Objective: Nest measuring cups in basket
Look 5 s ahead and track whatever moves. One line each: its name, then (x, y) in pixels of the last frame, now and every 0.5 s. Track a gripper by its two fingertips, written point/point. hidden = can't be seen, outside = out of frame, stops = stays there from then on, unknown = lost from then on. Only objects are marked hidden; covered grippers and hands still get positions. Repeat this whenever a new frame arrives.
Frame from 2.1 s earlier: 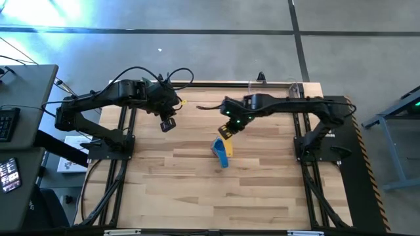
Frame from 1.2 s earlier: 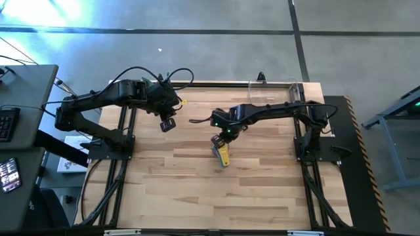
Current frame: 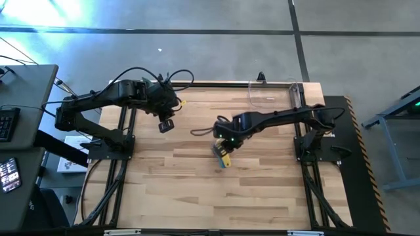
robot's left gripper: (173, 112)/(174, 114) (169, 122)/(170, 124) (167, 129)/(167, 131) (164, 131)/(164, 133) (167, 133)/(167, 135) stops
robot's right gripper: (227, 150)/(229, 148) (228, 157)/(230, 156) (224, 160)/(227, 158) (221, 161)/(223, 160) (216, 161)/(218, 160) (215, 150)/(218, 149) (224, 152)/(227, 151) (225, 153)/(229, 152) (219, 158)/(232, 152) (217, 159)/(230, 153) (218, 161)/(228, 156)

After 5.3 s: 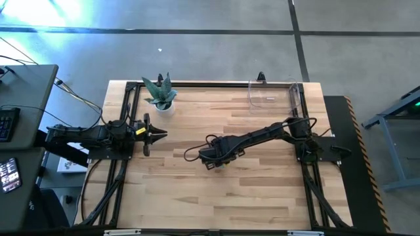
yellow measuring cup: (222, 151) hidden hidden hidden (232, 128) (243, 100) (264, 89) (268, 89) (267, 92) (266, 96) (266, 97)
purple measuring cup: hidden hidden hidden hidden hidden hidden (265, 90) (264, 92) (263, 95) (262, 98) (262, 99)
robot's right gripper: (220, 161)/(225, 158) (220, 161)/(225, 159) (218, 160)/(223, 158) (218, 158)/(223, 157) (229, 142)/(234, 141) (244, 113)/(250, 111) (263, 103)/(268, 102) (272, 100)/(275, 97) (269, 103)/(272, 100) (269, 106)/(271, 103) (266, 103)/(272, 98)

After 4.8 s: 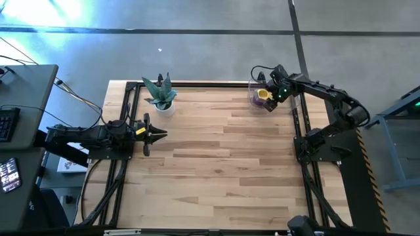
robot's right gripper: (268, 106)/(273, 100) (253, 93)/(258, 87) (247, 105)/(251, 99) (258, 112)/(261, 106) (264, 117)/(267, 111) stops

